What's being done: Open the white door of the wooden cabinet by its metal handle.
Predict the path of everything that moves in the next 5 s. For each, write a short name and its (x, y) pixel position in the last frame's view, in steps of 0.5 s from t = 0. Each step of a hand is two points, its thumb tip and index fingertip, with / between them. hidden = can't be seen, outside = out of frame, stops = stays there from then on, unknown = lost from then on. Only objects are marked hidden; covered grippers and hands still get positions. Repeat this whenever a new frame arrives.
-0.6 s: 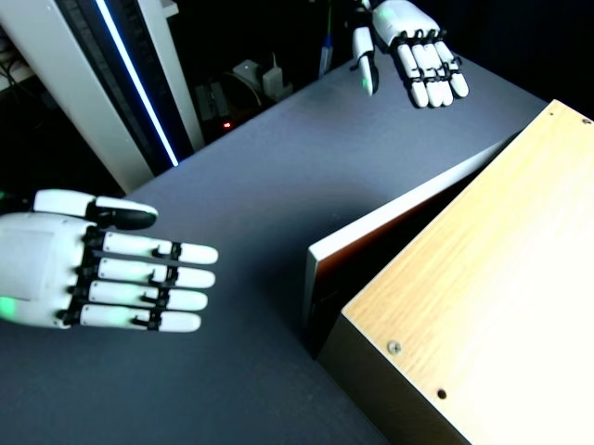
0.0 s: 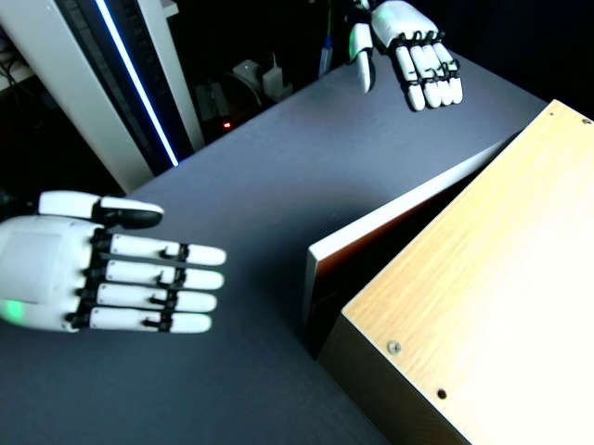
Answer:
white cabinet door with brown inner side: (398, 241) (398, 241) (398, 241) (397, 240) (392, 230) (381, 201) (380, 190) (380, 181) (383, 169) (390, 154) (397, 146)
left robot hand: (162, 214)/(224, 257) (190, 226)/(255, 277) (219, 238)/(287, 297) (239, 244)/(310, 304) (245, 232)/(319, 280) (237, 192)/(315, 220) (230, 167)/(309, 186) (226, 145)/(305, 158) (231, 131)/(307, 137) (239, 106)/(314, 103) (251, 95)/(323, 83)
right robot hand: (367, 91)/(419, 109) (365, 92)/(417, 111) (364, 93)/(415, 112) (363, 94)/(414, 113) (363, 93)/(414, 114) (362, 93)/(414, 113) (364, 92)/(415, 112) (366, 92)/(417, 111) (366, 92)/(420, 110) (367, 93)/(425, 105) (373, 95)/(429, 99)

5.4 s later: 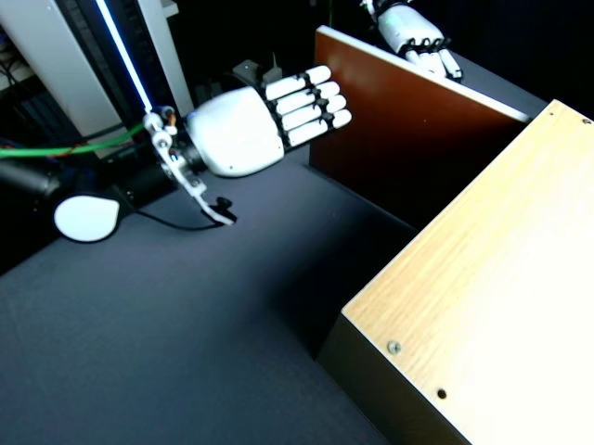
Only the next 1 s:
left robot hand: (258, 89)/(329, 72) (264, 81)/(334, 62) (266, 77)/(335, 58)
right robot hand: (382, 95)/(435, 96) (405, 94)/(460, 96) (409, 94)/(464, 97)

